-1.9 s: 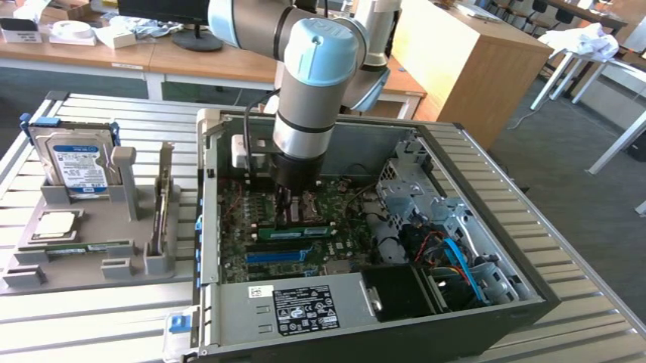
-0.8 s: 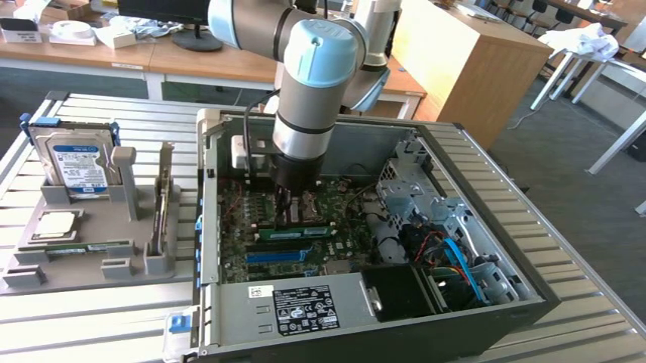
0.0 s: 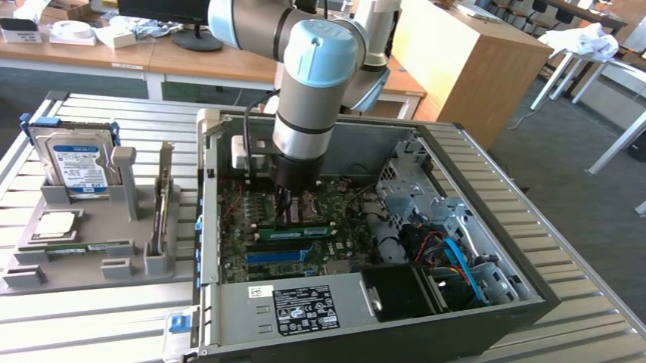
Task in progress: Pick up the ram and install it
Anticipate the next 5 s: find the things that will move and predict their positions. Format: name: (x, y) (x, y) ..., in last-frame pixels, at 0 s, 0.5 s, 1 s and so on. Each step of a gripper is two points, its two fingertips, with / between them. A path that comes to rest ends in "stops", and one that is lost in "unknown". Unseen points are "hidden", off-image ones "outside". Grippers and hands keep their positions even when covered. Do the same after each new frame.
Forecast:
gripper: (280, 230)/(280, 230) (281, 228)/(281, 228) (281, 225)/(281, 225) (282, 220)/(282, 220) (283, 215)/(284, 215) (285, 210)/(285, 210) (286, 204)/(286, 204) (287, 198)/(287, 199) (289, 192)/(289, 192) (290, 185)/(290, 185) (292, 179)/(292, 179)

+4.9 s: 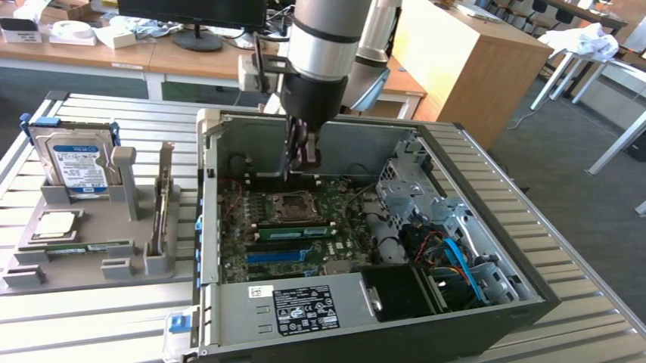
gripper: (291, 180)/(291, 180) (293, 175)/(293, 175) (293, 174)/(293, 174) (294, 174)/(294, 174) (299, 174)/(299, 174) (304, 174)/(304, 174) (309, 175)/(310, 175) (316, 175)/(316, 175) stops

